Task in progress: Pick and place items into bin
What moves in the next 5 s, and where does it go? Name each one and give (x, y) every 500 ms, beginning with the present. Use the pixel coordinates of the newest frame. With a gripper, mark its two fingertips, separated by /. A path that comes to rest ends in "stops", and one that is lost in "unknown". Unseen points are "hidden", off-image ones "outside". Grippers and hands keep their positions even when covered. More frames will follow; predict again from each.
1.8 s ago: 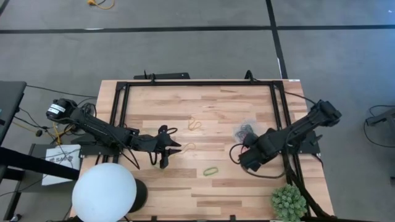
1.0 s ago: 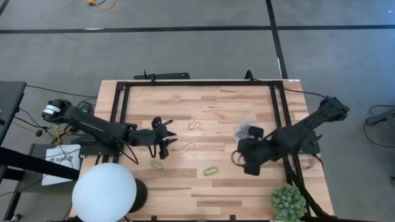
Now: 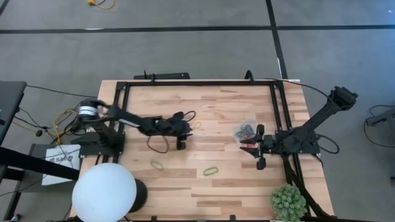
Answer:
yellow rubber band: (194, 125) (194, 125) hidden hidden hidden hidden hidden hidden hidden (252, 142) (252, 142)
robot's left gripper: (192, 130)/(193, 134) (193, 127)/(194, 131) (191, 128)/(191, 128) (219, 141)/(219, 141) (228, 143)/(228, 143) (253, 141)/(253, 141) (262, 134)/(262, 134) (258, 146)/(258, 146) (250, 144)/(250, 148) (221, 121)/(221, 126) (184, 123)/(185, 128)
robot's right gripper: (240, 147)/(240, 143) (238, 150)/(238, 145) (238, 150)/(238, 145) (238, 145)/(239, 141) (240, 137)/(240, 132) (240, 137)/(241, 132) (240, 138)/(241, 133) (240, 139)/(240, 134) stops

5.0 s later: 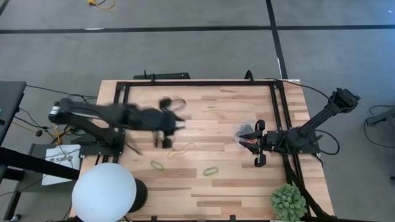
yellow rubber band: (183, 150) (183, 150) (183, 150) (183, 150) (183, 150) (183, 150) (183, 150) hidden hidden hidden (214, 131)
robot's left gripper: (184, 123)/(185, 128) (178, 131)/(178, 136) (177, 133)/(177, 137) (178, 134)/(178, 138) (187, 141)/(187, 145) (187, 140)/(188, 143) (187, 141)/(187, 141) (193, 141)/(193, 141) (212, 134)/(212, 134) (213, 133)/(213, 133) (212, 129)/(212, 129)
robot's right gripper: (239, 142)/(239, 137) (238, 144)/(238, 139) (238, 144)/(238, 139) (238, 144)/(238, 139) (238, 144)/(238, 139) (238, 144)/(238, 139) (238, 144)/(238, 139) (236, 138)/(237, 133) (226, 135)/(227, 130) (210, 139)/(213, 129) (210, 136)/(212, 127)

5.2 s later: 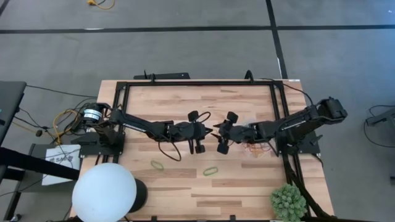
yellow rubber band: (214, 131) (219, 131) (224, 130) hidden hidden hidden hidden hidden hidden hidden hidden
robot's left gripper: (212, 129)/(212, 129) (211, 130)/(211, 130) (205, 127)/(206, 132) (203, 128)/(205, 133) (203, 128)/(205, 133) (201, 128)/(203, 133) (172, 133)/(173, 138) (163, 140)/(164, 145) (162, 140)/(163, 144) (162, 140)/(163, 144) (164, 141)/(164, 141)
robot's right gripper: (211, 133)/(213, 126) (214, 131)/(214, 131) (228, 126)/(228, 126) (252, 133)/(252, 132) (254, 138)/(255, 138) (254, 138)/(256, 137) (242, 134)/(244, 131) (232, 135)/(233, 132) stops

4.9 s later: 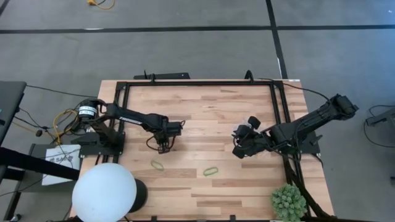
robot's left gripper: (163, 140)/(163, 141) (180, 145)/(180, 145) (189, 147)/(189, 147) (185, 150)/(185, 150) (184, 152)/(184, 152) (173, 144)/(173, 144) (181, 155)/(181, 155) (186, 156)/(186, 156) (185, 154)/(185, 154) (180, 144)/(180, 145) (176, 139)/(178, 143)
robot's right gripper: (232, 135)/(233, 132) (222, 134)/(223, 131) (199, 147)/(199, 144) (190, 154)/(189, 148) (193, 145)/(192, 139) (190, 150)/(189, 145) (183, 154)/(182, 148) (184, 158)/(183, 153) (185, 156)/(185, 155) (189, 143)/(189, 143) (221, 123)/(221, 123)

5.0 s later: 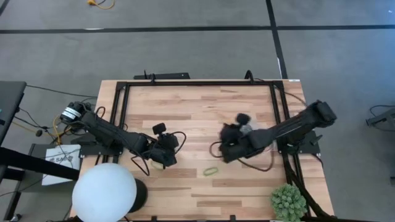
clear plastic bag of rubber bands: (253, 138) (251, 137) (250, 137) (249, 137) (247, 139) (245, 140) stops
robot's left gripper: (176, 139)/(177, 143) (176, 141)/(177, 145) (176, 141)/(177, 145) (176, 141)/(177, 145) (179, 142)/(180, 146) (177, 154)/(177, 158) (161, 165)/(161, 170) stops
robot's right gripper: (223, 123)/(223, 123) (259, 139)/(259, 139) (261, 140)/(263, 139) (257, 142)/(260, 140) (242, 152)/(243, 150) (242, 146)/(243, 143) (226, 156)/(226, 153) stops

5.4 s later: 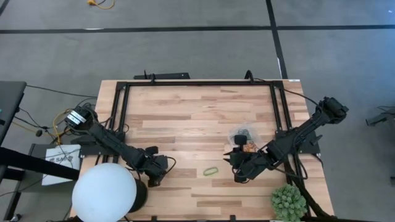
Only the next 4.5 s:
robot's left gripper: (160, 166)/(160, 172) (163, 168)/(163, 169) (181, 166)/(181, 166) (188, 157)/(188, 157) stops
robot's right gripper: (224, 158)/(224, 155) (224, 158)/(224, 154) (211, 155)/(211, 152) (196, 160)/(195, 157) (189, 156)/(188, 153) (191, 155)/(190, 152) (188, 157)/(188, 154) (191, 158)/(191, 155) (190, 157)/(190, 154) (188, 157)/(188, 155)

